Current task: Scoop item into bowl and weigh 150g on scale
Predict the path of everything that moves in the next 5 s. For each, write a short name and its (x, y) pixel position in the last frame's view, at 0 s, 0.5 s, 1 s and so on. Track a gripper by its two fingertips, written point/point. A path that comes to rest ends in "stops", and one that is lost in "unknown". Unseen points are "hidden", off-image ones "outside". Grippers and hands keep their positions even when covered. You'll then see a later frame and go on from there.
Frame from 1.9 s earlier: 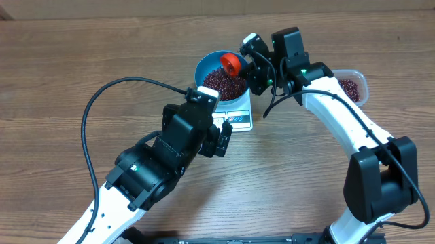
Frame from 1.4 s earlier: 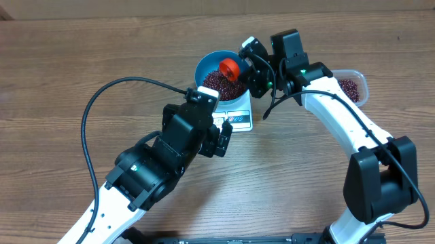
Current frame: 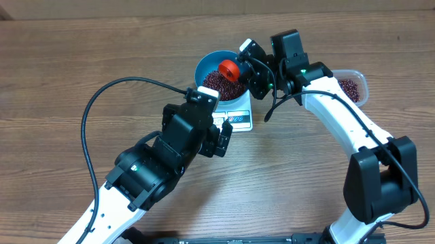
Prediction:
red scoop with blue handle: (233, 73) (233, 73) (233, 74) (233, 75) (234, 76) (233, 79) (230, 78) (232, 74) (239, 67) (271, 59) (305, 60)
robot's right gripper: (241, 78)/(241, 78) (241, 78)/(241, 78) (242, 79)/(242, 79) (242, 79)/(242, 79) (242, 79)/(242, 79) (240, 82)/(240, 82) (239, 81)/(239, 81) (233, 84)/(233, 84) (243, 74)/(243, 74) (281, 66)/(281, 66) (310, 66)/(310, 66)

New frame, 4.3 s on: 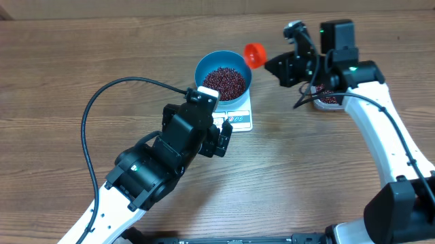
red scoop with blue handle: (260, 58) (294, 60) (303, 62) (274, 67) (252, 70) (252, 73) (252, 74) (251, 76) (244, 74) (236, 71) (232, 73)
robot's right gripper: (268, 65)/(268, 65) (299, 66)/(299, 66) (312, 70)/(312, 70) (276, 72)/(276, 72) (259, 76)/(259, 76) (260, 80)/(260, 80) (261, 71)/(261, 71) (259, 80)/(259, 80) (242, 90)/(242, 90) (242, 74)/(242, 74) (240, 76)/(240, 76)

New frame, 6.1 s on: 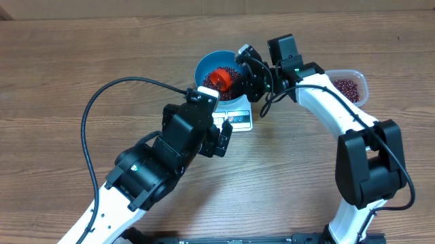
red scoop with blue handle: (225, 81) (228, 76) (231, 71) (234, 67) (236, 69) (236, 71) (234, 74) (237, 73) (259, 65) (287, 66) (319, 74)
robot's right gripper: (234, 85)/(234, 85) (233, 80)/(233, 80) (239, 76)/(239, 76) (242, 72)/(242, 72) (244, 74)/(244, 74) (241, 80)/(241, 80) (243, 79)/(243, 79) (242, 79)/(242, 79) (253, 73)/(253, 73) (324, 76)/(324, 76) (356, 90)/(356, 90)

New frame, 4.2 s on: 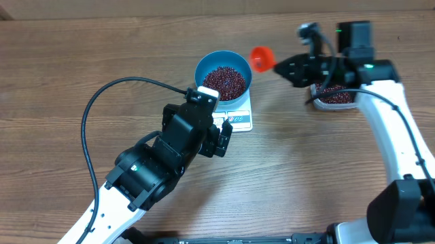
red scoop with blue handle: (268, 62) (300, 69) (331, 77) (357, 81) (356, 79) (347, 86) (343, 91) (340, 96) stops
robot's right gripper: (281, 69)/(281, 69) (343, 82)/(343, 82) (364, 94)/(364, 94) (359, 90)/(359, 90) (357, 87)/(357, 87) (347, 86)/(348, 87) (332, 91)/(349, 98) (325, 100)/(355, 108) (324, 105)/(355, 112) (334, 94)/(368, 99) (348, 77)/(386, 81)

